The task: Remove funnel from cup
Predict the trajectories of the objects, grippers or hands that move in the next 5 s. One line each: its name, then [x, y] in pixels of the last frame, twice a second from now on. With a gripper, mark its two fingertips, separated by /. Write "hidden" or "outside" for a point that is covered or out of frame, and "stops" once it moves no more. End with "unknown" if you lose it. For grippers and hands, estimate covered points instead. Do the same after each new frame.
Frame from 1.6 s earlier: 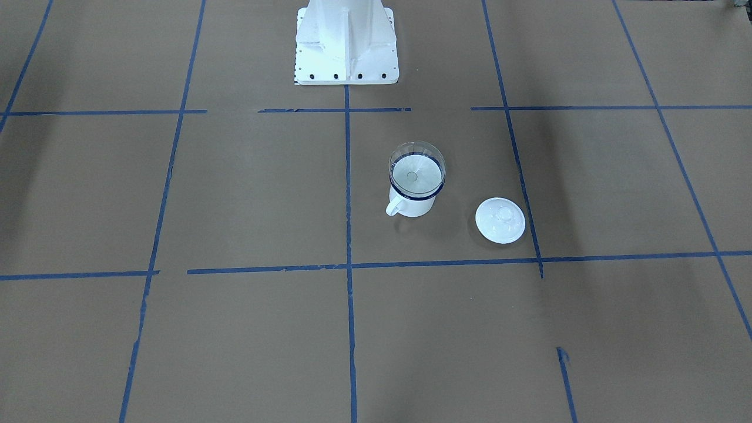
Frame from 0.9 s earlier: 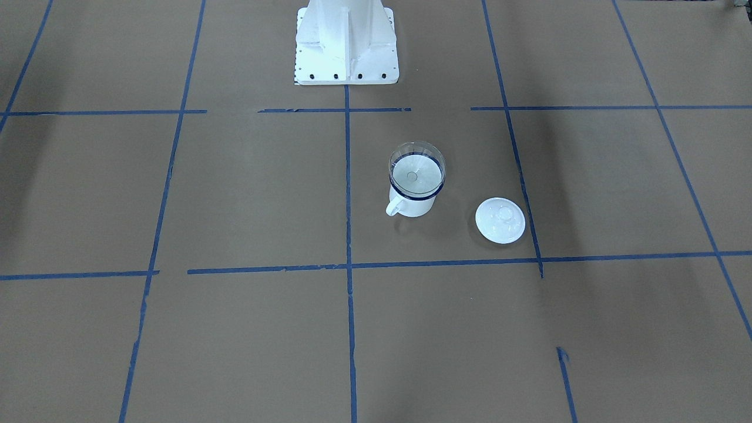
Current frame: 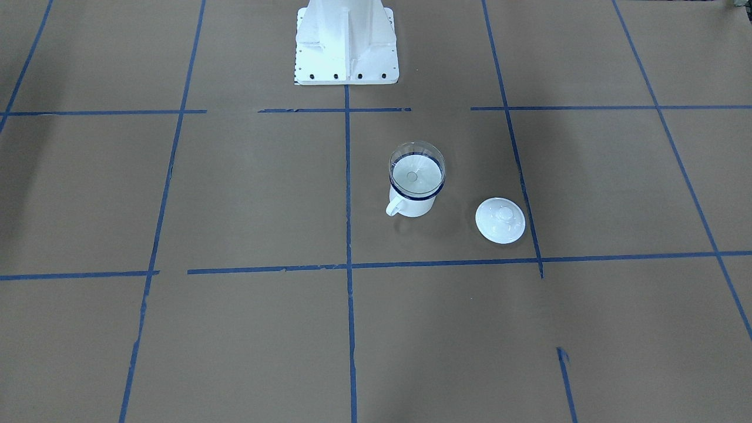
clear plastic funnel: [417, 170] [417, 170] [417, 170] [417, 170] [417, 170] [417, 170] [417, 170] [417, 170] [420, 162] [424, 153] [432, 150]
robot's left gripper: outside outside [712, 137]/[654, 131] [578, 136]/[522, 133] [474, 151]/[424, 151] [419, 162]/[374, 162] [407, 169]/[368, 170] [397, 172]/[382, 172] [394, 170]/[390, 170] [396, 158]/[392, 159] [403, 141]/[398, 141]

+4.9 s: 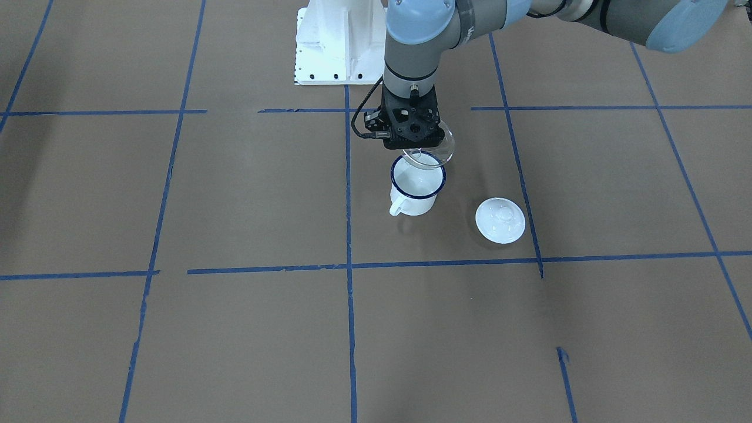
clear plastic funnel: [427, 146] [451, 162] [475, 178] [495, 210] [507, 270] [508, 303] [501, 315] [495, 321] [491, 321] stops
robot's left gripper: [399, 146]/[395, 146] [424, 130]/[420, 130] [451, 166]/[447, 167] [482, 253]/[479, 255] [502, 308]/[501, 311] [499, 328]/[499, 330] [497, 331]/[496, 334] [496, 330]/[495, 334] [496, 318]/[493, 339] [496, 302]/[488, 327] [499, 240]/[480, 263]

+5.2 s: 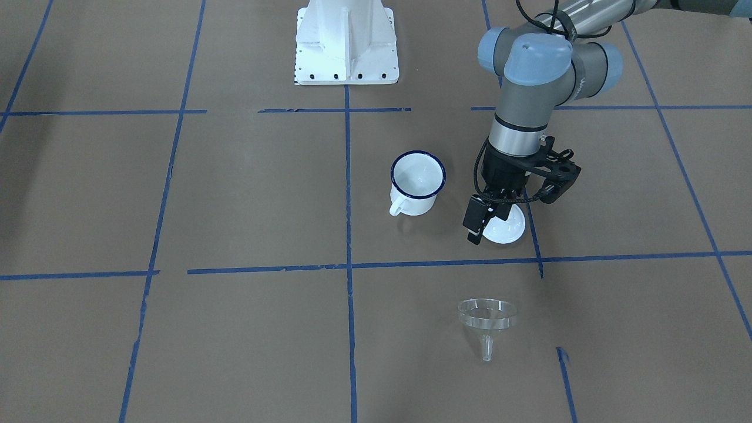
robot's left gripper: [500, 223]/[475, 244] [503, 207]/[464, 218] [520, 207]/[479, 213] [526, 211]/[486, 215] [519, 215]/[493, 217] [521, 217]/[495, 220] [519, 220]/[494, 222] [517, 219]/[493, 221] [511, 215]/[492, 216] stops

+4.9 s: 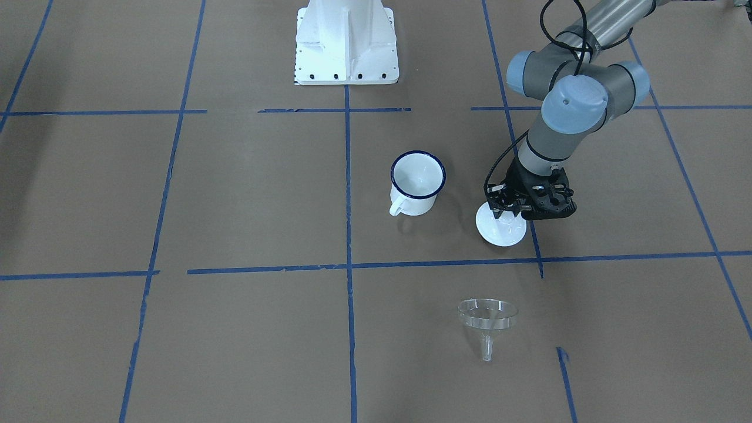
white round lid: [501, 223] [487, 203] [474, 184] [449, 178] [422, 173] stops
robot's left gripper: [511, 215]/[496, 216] [515, 198]/[500, 200] [489, 172]/[472, 175] [440, 159]/[424, 163] [427, 159]/[412, 163] [428, 161]/[413, 166] [429, 161]/[413, 165] [438, 157]/[406, 166] [450, 149]/[408, 158] [532, 169]/[483, 172] [700, 187]/[642, 185]

